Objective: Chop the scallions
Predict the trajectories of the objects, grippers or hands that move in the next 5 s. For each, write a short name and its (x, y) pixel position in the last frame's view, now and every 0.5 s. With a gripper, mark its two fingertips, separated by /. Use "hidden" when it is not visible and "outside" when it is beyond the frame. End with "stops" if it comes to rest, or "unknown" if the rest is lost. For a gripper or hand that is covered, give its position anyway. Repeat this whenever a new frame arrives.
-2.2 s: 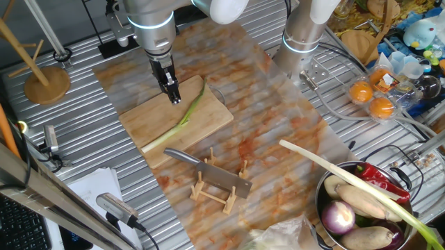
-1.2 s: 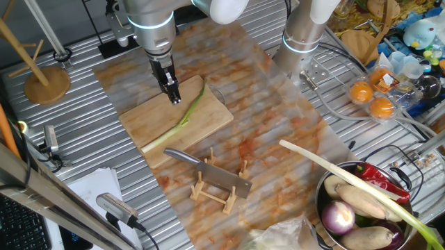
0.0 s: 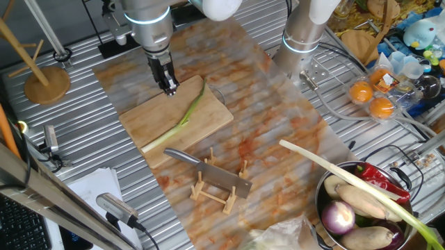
gripper: (171, 97)/(167, 90) (168, 98)/(168, 98) (166, 108)/(166, 108) (168, 122)/(168, 122) (169, 125)/(169, 125) (169, 124)/(169, 124) (169, 124)/(169, 124) (168, 125)/(168, 125) (176, 129)/(176, 129) (181, 135)/(181, 135) (184, 141)/(184, 141)

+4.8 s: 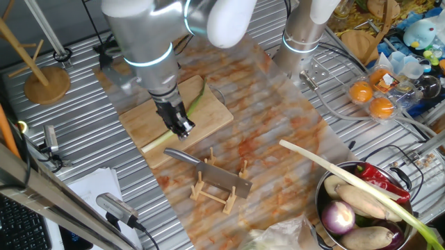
gripper: (183, 138)/(183, 138) (186, 148)/(186, 148) (189, 155)/(189, 155) (193, 160)/(193, 160) (206, 163)/(203, 168) (217, 159)/(211, 170) (216, 159)/(213, 166) (216, 159)/(213, 165) (216, 160)/(213, 166) (218, 156)/(213, 167) (218, 155)/(213, 165)

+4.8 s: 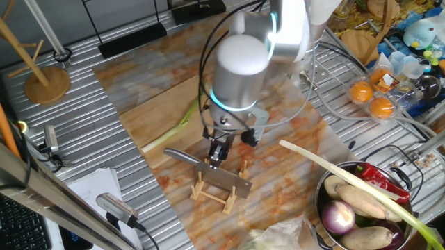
gripper: (220, 154)/(215, 164) (213, 161)/(208, 171) (214, 165)/(211, 171) (215, 163)/(212, 170) (217, 162)/(212, 173) (216, 163)/(212, 174) (216, 165)/(212, 175) (214, 168)/(212, 173) (214, 169)/(212, 174) (216, 164)/(211, 174) (214, 170)/(212, 175)

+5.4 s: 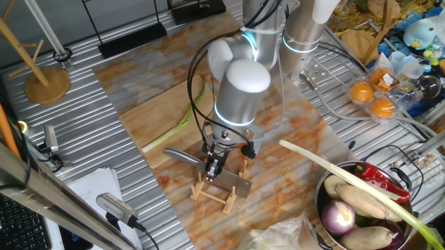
steel cleaver: (212, 174) (212, 174) (212, 174) (211, 175) (211, 175) (210, 175) (210, 174) (210, 173) (211, 172) (212, 170) (212, 162)
gripper: (212, 172)/(210, 177) (212, 171)/(210, 176) (212, 171)/(210, 176) (210, 174)/(208, 179) (212, 175)/(210, 180) (213, 175)/(211, 179) (212, 176)/(210, 181) (210, 179)/(210, 179) (214, 177)/(214, 177) (214, 176)/(214, 177) (215, 167)/(215, 168)

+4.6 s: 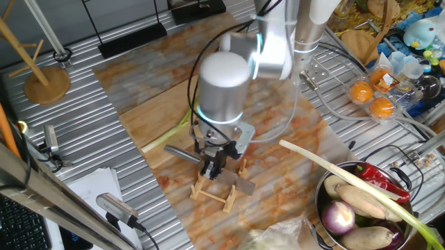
steel cleaver: (212, 170) (212, 160) (205, 149) (198, 138) (190, 130) (181, 122) (178, 118) (177, 120) (170, 120) (162, 117) (153, 116)
gripper: (214, 176)/(214, 176) (215, 166)/(215, 166) (212, 156)/(212, 157) (202, 146)/(202, 146) (190, 133)/(190, 133) (178, 125)/(177, 125) (177, 125)/(176, 125) (176, 126)/(176, 126) (170, 123)/(170, 123) (160, 120)/(160, 120) (154, 118)/(154, 119)

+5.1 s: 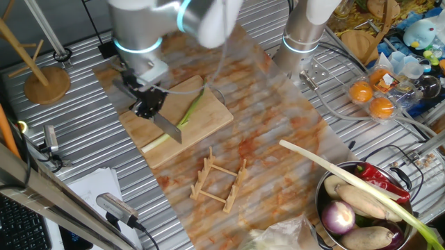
steel cleaver: (152, 115) (151, 117) (152, 125) (154, 124) (155, 123) (155, 123) (155, 123) (154, 124) (153, 126) (154, 129) (154, 131)
gripper: (153, 119)/(153, 119) (153, 122)/(153, 122) (156, 128)/(156, 128) (157, 127)/(156, 127) (155, 124)/(155, 125) (154, 124)/(154, 124) (155, 125)/(154, 125) (156, 128)/(156, 128) (155, 129)/(155, 129) (155, 132)/(155, 132) (155, 133)/(155, 134)

